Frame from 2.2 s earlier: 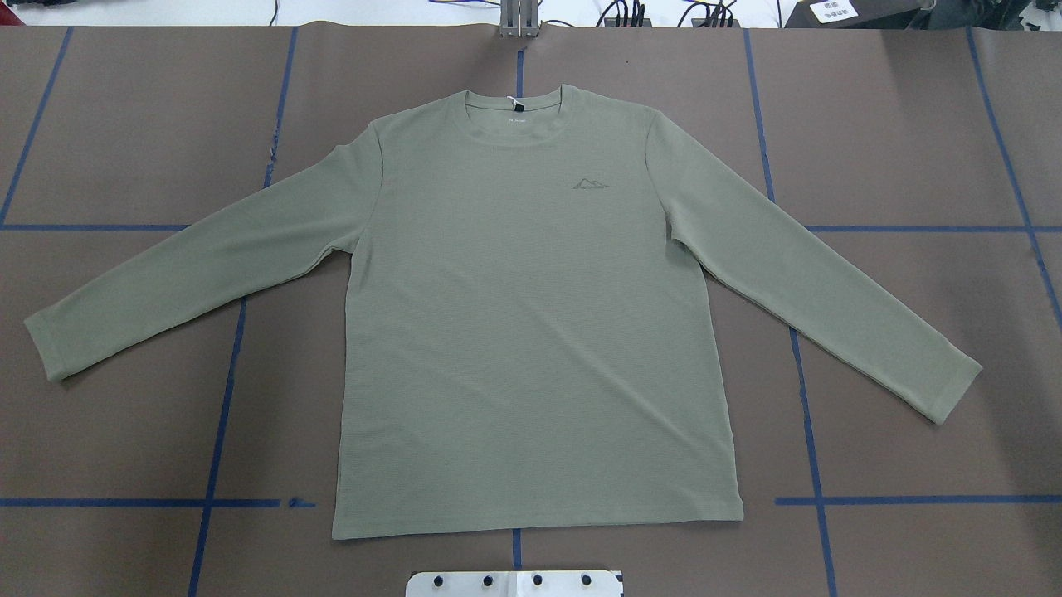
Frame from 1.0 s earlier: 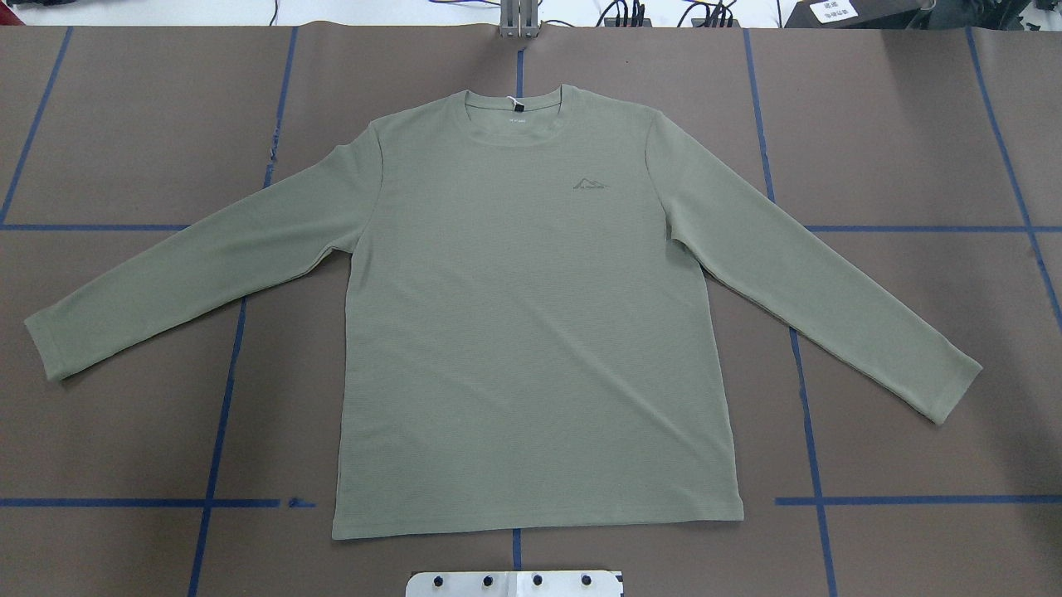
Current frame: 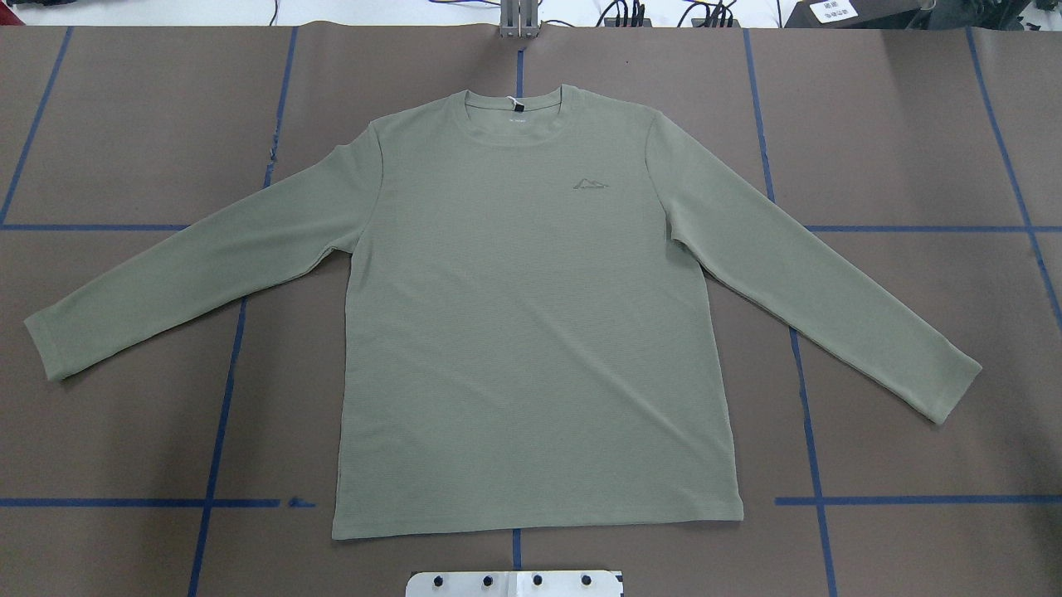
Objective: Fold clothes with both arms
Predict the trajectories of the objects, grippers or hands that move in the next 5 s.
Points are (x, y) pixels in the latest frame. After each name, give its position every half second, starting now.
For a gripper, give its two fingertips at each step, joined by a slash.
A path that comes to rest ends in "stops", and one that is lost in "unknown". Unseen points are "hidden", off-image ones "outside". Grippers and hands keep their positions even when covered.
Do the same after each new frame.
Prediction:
green long-sleeve shirt: (524, 312) (524, 312) (524, 312) (524, 312) (524, 312) (524, 312) (524, 312) (523, 310) (514, 308) (503, 308) (495, 311)
robot's right gripper: outside (1005, 320)/(1046, 335) (973, 354)/(1013, 365) (966, 361)/(1006, 370) (956, 359)/(994, 367) (955, 360)/(985, 366) (967, 359)/(968, 359) (936, 333)/(937, 334) (817, 261)/(818, 261) (653, 143)/(655, 143) (489, 50)/(490, 51)

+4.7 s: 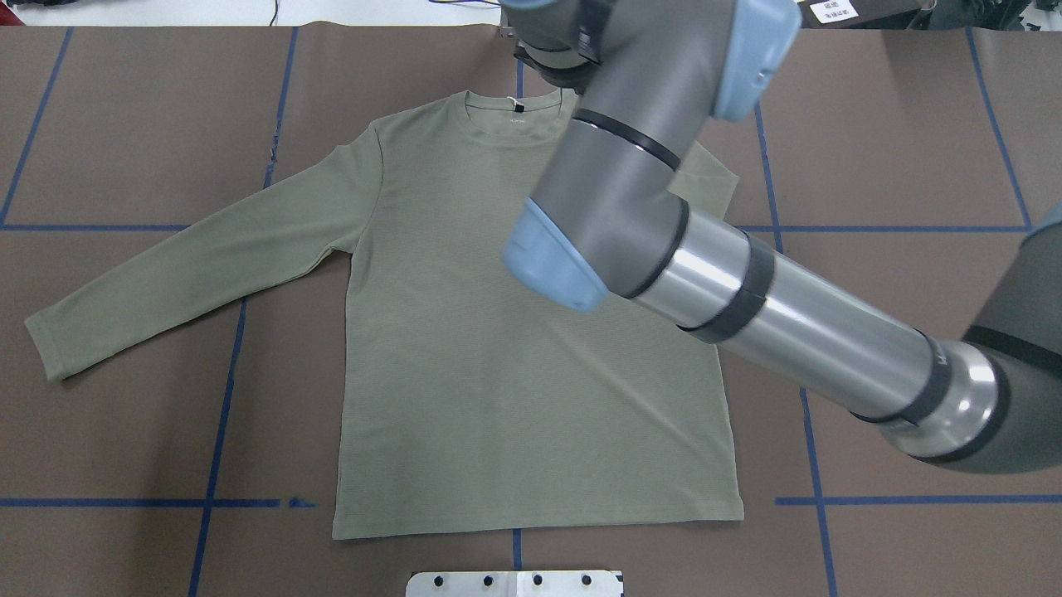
robot's left gripper: outside outside outside outside outside outside outside outside outside/(7, 338) outside/(40, 388) (12, 357)/(53, 395)
robot's right gripper: (581, 86)/(582, 87) (446, 75)/(447, 76) (365, 125)/(366, 125) (330, 135)/(338, 138) (309, 117)/(370, 139) (384, 28)/(457, 50) outside outside outside outside outside

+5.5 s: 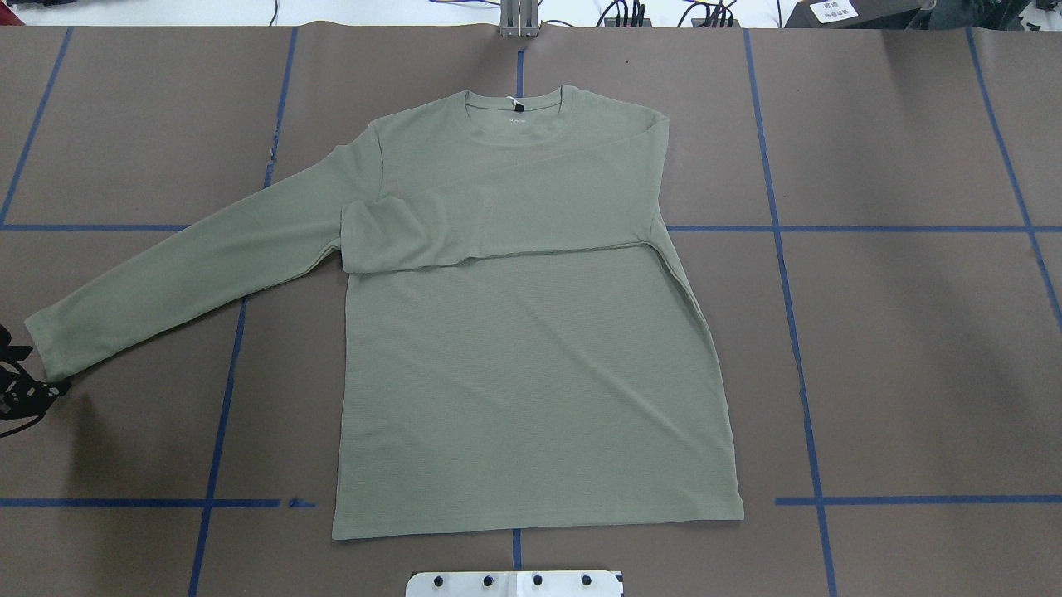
green long-sleeve shirt: (489, 315) (489, 315) (490, 315) (498, 313) (509, 312) (518, 315) (524, 318) stops
robot's left gripper: (31, 354)/(67, 387) (47, 358)/(69, 379) (65, 358)/(66, 359) (108, 265)/(109, 265) (234, 158)/(236, 158) (382, 102)/(383, 103) (523, 142)/(525, 142) (598, 231)/(599, 231) (640, 251)/(642, 252) (626, 251)/(647, 259) (556, 231)/(612, 251)

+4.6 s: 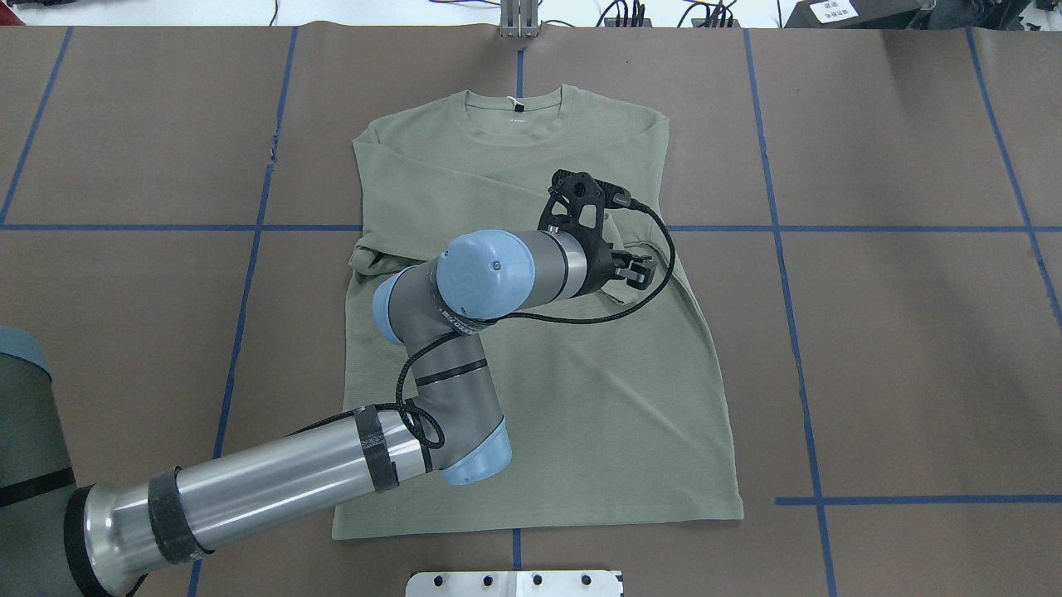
robot's left gripper: (619, 250)/(646, 260) (542, 229)/(599, 248) (400, 243)/(460, 266) (313, 300)/(378, 311) (331, 411)/(392, 407) (324, 489)/(376, 478) (324, 524)/(373, 514) (325, 526)/(368, 519) (329, 526)/(367, 520) (338, 526)/(360, 522) (340, 525)/(357, 523)
robot's right gripper: outside outside (915, 157)/(982, 160) (847, 279)/(911, 295) (793, 389)/(852, 414) (768, 443)/(818, 467) (762, 452)/(812, 476) stops

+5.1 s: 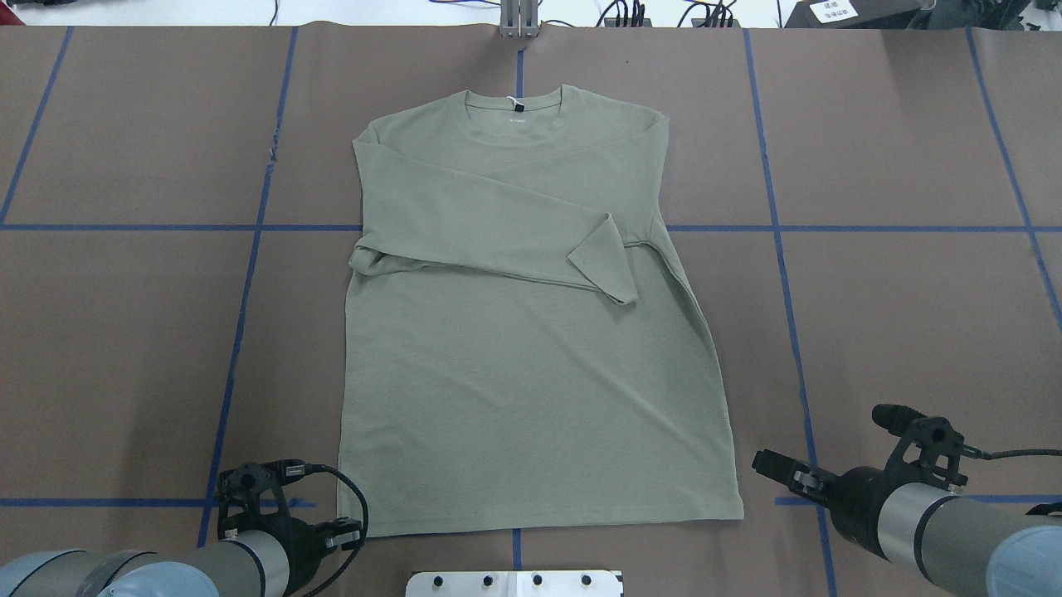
green long-sleeve shirt: (531, 322) (531, 322) (531, 322) (531, 322) (531, 322) (531, 322) (531, 322) (530, 324) (530, 329) (516, 353) (513, 290)
robot's left gripper: (343, 525)/(352, 523) (350, 518)/(350, 518) (359, 515)/(360, 515) (365, 516)/(366, 516) (366, 517)/(366, 517) (365, 517)/(366, 517) (364, 517)/(364, 516) (363, 516)/(363, 516) (356, 529)/(357, 529) (287, 507)/(288, 507) (301, 316)/(302, 316)
robot's right gripper: (757, 459)/(808, 482) (740, 464)/(786, 489) (715, 480)/(757, 507) (710, 487)/(753, 512) (714, 488)/(755, 511) (717, 493)/(753, 512) (713, 495)/(744, 511) (718, 498)/(720, 498) (723, 486)/(724, 487) (762, 461)/(764, 462) (719, 316)/(721, 317)

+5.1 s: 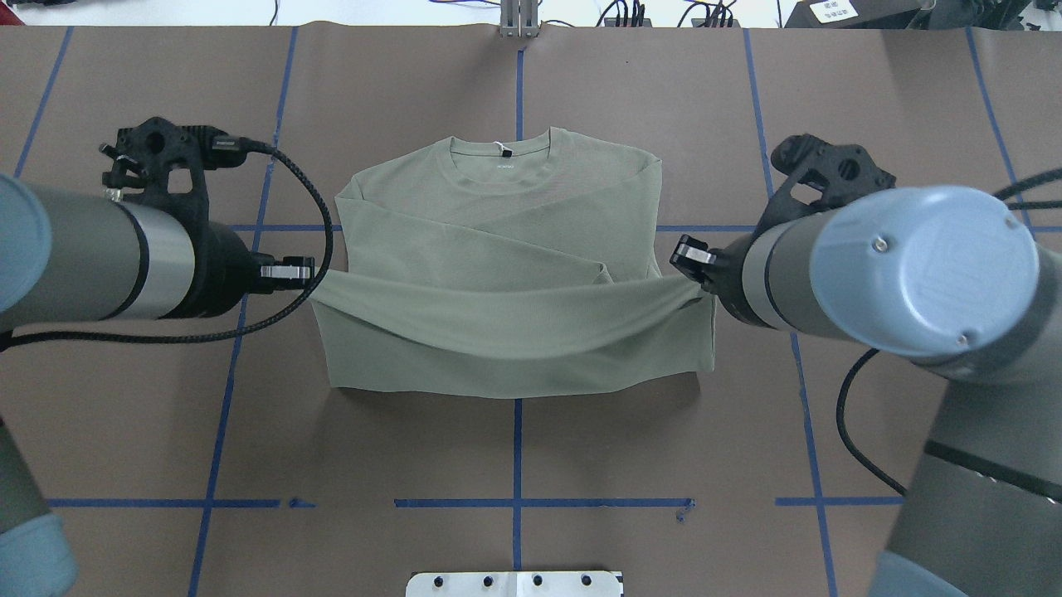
green long-sleeve shirt: (513, 275) (505, 253) (508, 246) stops
robot's left gripper: (297, 272)/(298, 272) (294, 157)/(295, 157) (319, 144)/(320, 144) (328, 143)/(328, 143) (327, 145)/(328, 145) (325, 142)/(335, 143) (297, 168)/(356, 175) (304, 269)/(358, 265) (316, 313)/(358, 307) (334, 328)/(361, 324) (347, 329)/(349, 328)
robot's right gripper: (708, 277)/(709, 278) (660, 159)/(662, 160) (630, 120)/(631, 121) (638, 115)/(640, 116) (652, 115)/(653, 115) (651, 113)/(665, 117) (628, 109)/(686, 118) stops

